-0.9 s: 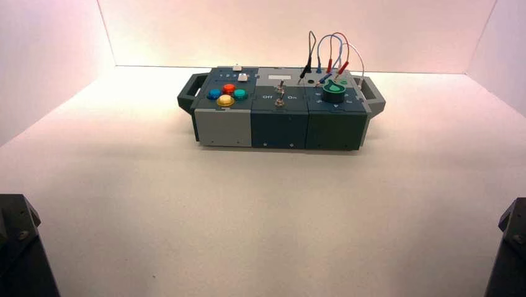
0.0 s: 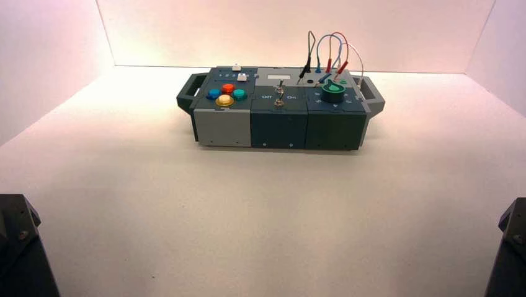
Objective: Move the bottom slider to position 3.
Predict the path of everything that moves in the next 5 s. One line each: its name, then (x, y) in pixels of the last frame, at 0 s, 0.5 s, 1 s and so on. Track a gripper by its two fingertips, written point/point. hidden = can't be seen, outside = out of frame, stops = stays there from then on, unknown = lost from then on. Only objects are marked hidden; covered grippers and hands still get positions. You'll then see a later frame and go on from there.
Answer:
robot's left gripper: outside outside outside (212, 21)/(212, 21) (239, 47)/(239, 47) (247, 69)/(247, 69) (249, 70)/(249, 70) (248, 71)/(248, 71) (243, 72)/(243, 72) (241, 71)/(241, 71) (243, 53)/(243, 53)
robot's right gripper: outside (425, 11)/(425, 11) (397, 8)/(398, 8) (385, 14)/(385, 14) (380, 22)/(380, 22) stops

